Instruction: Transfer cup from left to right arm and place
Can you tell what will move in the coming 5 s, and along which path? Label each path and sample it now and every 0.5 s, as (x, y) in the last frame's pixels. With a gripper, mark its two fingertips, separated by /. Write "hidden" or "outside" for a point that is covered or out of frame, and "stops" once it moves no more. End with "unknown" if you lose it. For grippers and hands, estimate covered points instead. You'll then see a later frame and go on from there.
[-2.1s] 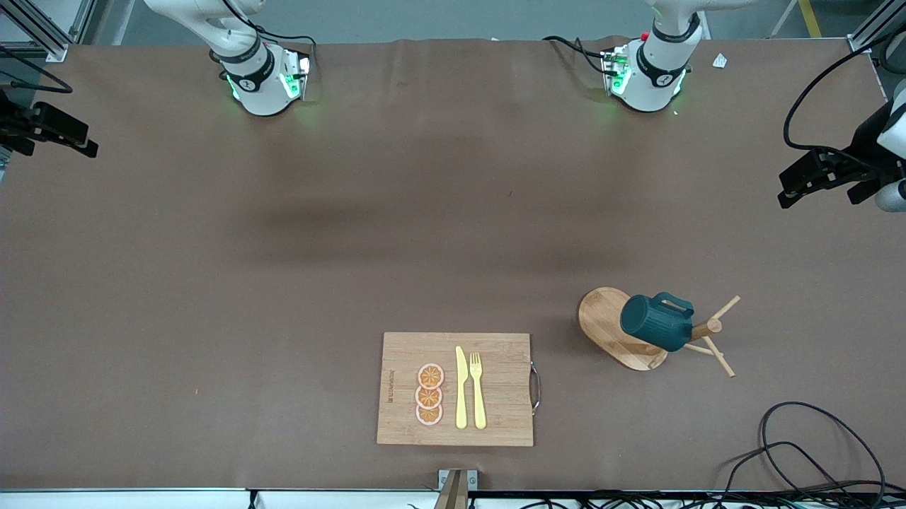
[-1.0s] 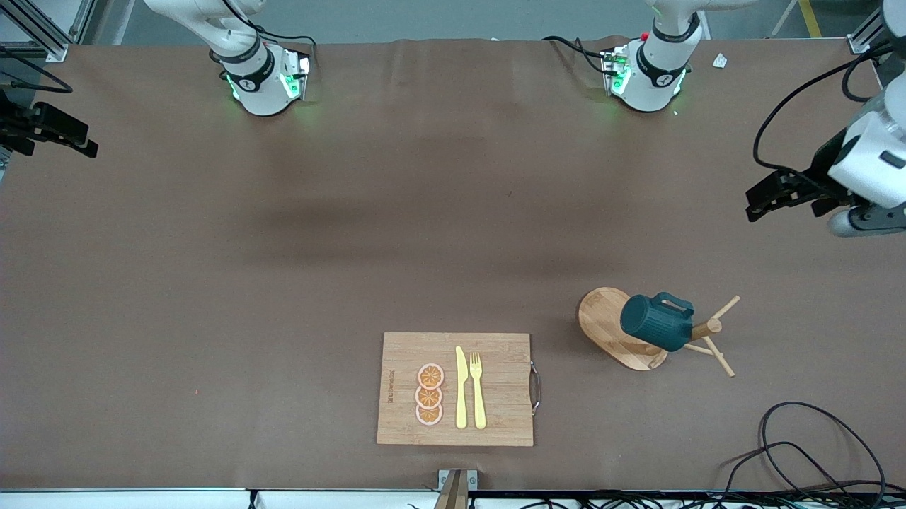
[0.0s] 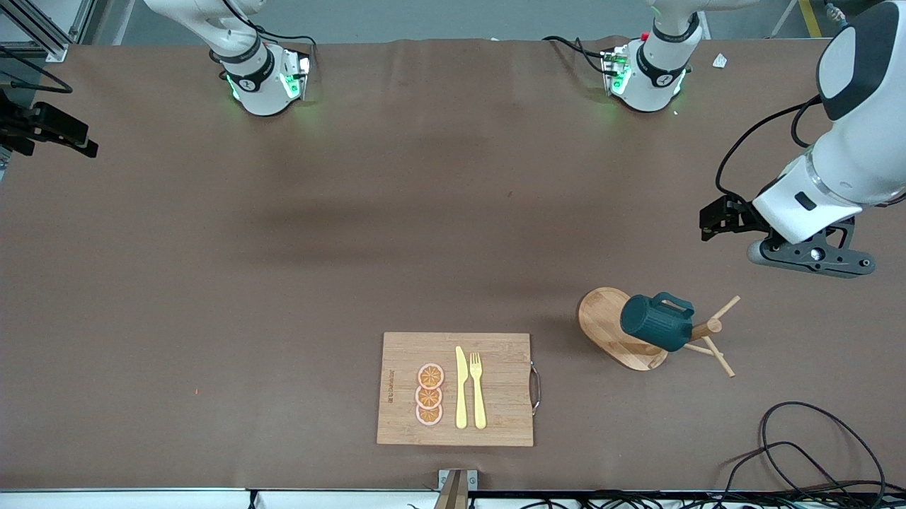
robot's left gripper: (706, 236)/(764, 246) (714, 246)/(771, 249) (697, 252)/(748, 283) (682, 278)/(709, 325) (650, 276)/(662, 323) (651, 278)/(660, 325) (661, 283)/(670, 329) (648, 289)/(656, 334) (642, 296)/(648, 340) stops

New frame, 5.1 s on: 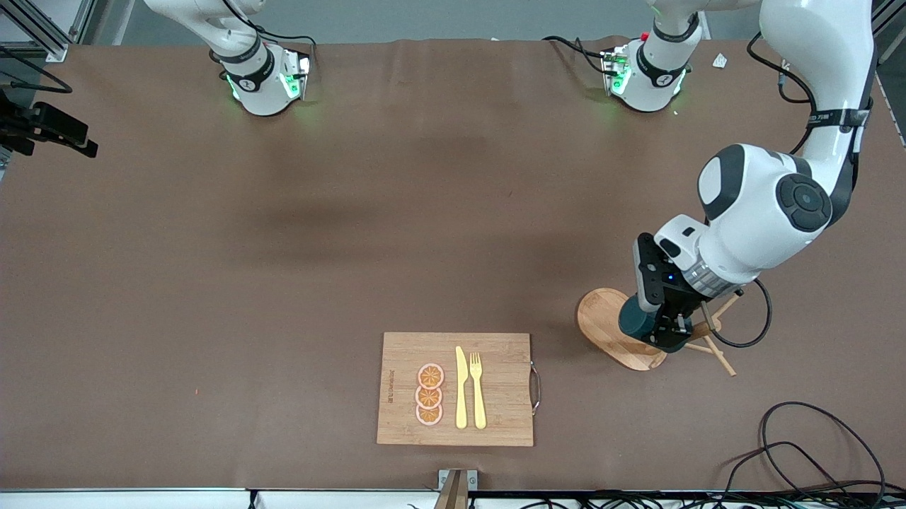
dark teal cup: (655, 321) (627, 306) (596, 289) (522, 247) (470, 226) (459, 223) (454, 222) (450, 220) (446, 219) (442, 218) (437, 216)
robot's left gripper: (640, 299)/(646, 339) (627, 281)/(628, 321) (587, 263)/(576, 298) (515, 228)/(499, 257) (468, 211)/(444, 231) (465, 214)/(438, 230) (463, 216)/(437, 230) (454, 211)/(428, 223) (450, 212)/(424, 224) stops

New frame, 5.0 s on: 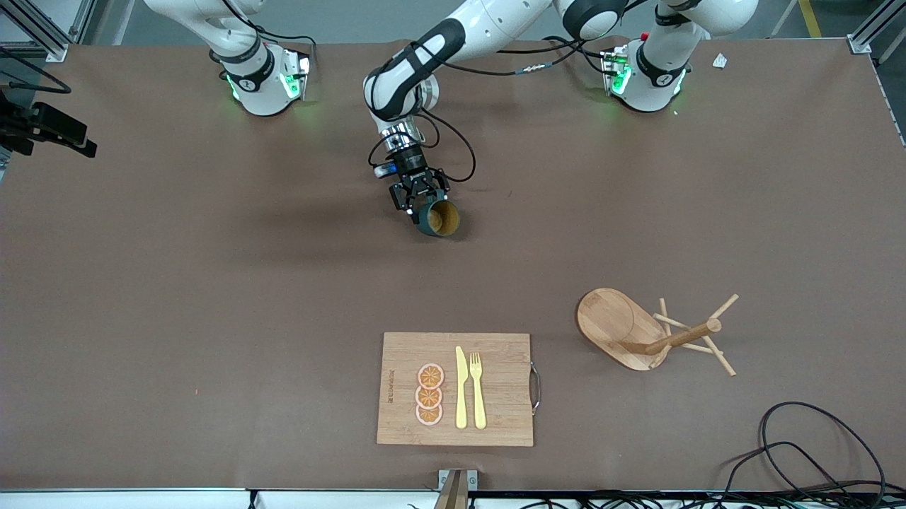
robot's left gripper: (444, 212)/(419, 222) (439, 208)/(413, 218) (438, 206)/(410, 217) (434, 204)/(405, 215) (423, 191)/(395, 202) (417, 163)/(390, 176) (438, 169)/(421, 190) (488, 206)/(498, 236) (550, 241)/(587, 273) (629, 261)/(683, 289) (670, 250)/(731, 262)
robot's right gripper: (34, 150)/(93, 152) (34, 150)/(93, 152) (34, 150)/(93, 152) (34, 150)/(93, 152) (28, 151)/(87, 154) (39, 187)/(96, 189) (84, 213)/(136, 215) (196, 235)/(243, 237) (317, 235)/(360, 233) (369, 227)/(408, 223) (377, 213)/(413, 210)

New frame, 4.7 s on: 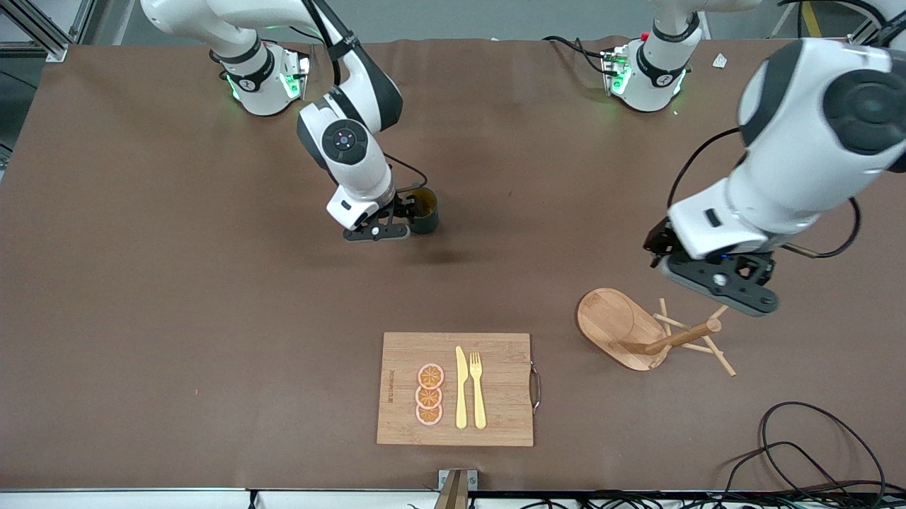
dark teal cup: (422, 211) (422, 211) (420, 211) (385, 225) (349, 239) (300, 251) (229, 251) (195, 256) (196, 260) (204, 262) (204, 262)
robot's left gripper: (657, 264)/(714, 289) (673, 227)/(736, 234) (719, 197)/(781, 197) (741, 195)/(802, 192) (739, 201)/(801, 201) (734, 204)/(797, 207) (735, 201)/(800, 207) (753, 203)/(818, 207) (757, 202)/(823, 205) (768, 203)/(834, 204) (766, 202)/(831, 204)
robot's right gripper: (373, 222)/(411, 219) (379, 209)/(416, 206) (391, 209)/(410, 207) (399, 211)/(401, 211) (365, 236)/(366, 235) (281, 259)/(283, 258) (209, 262)/(209, 261) (174, 266)/(174, 265) (183, 272)/(183, 271) (191, 273)/(192, 271) (189, 280)/(193, 265)

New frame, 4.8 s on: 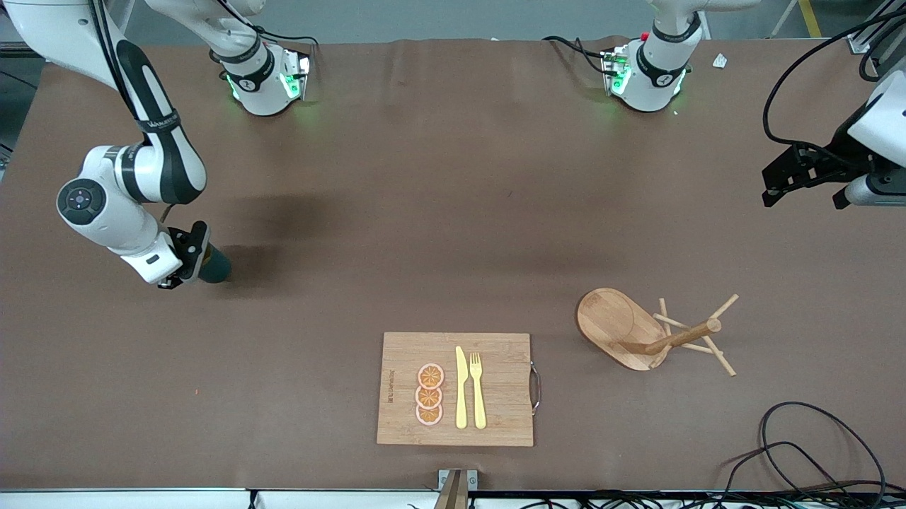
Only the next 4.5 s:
robot's right gripper: (191, 274)/(192, 271) (179, 281)/(194, 253) (146, 264)/(180, 235) (110, 247)/(157, 230) (69, 214)/(121, 213) (11, 178)/(73, 178) (26, 162)/(83, 171) (8, 157)/(68, 158) (15, 152)/(74, 151) (17, 152)/(76, 151)

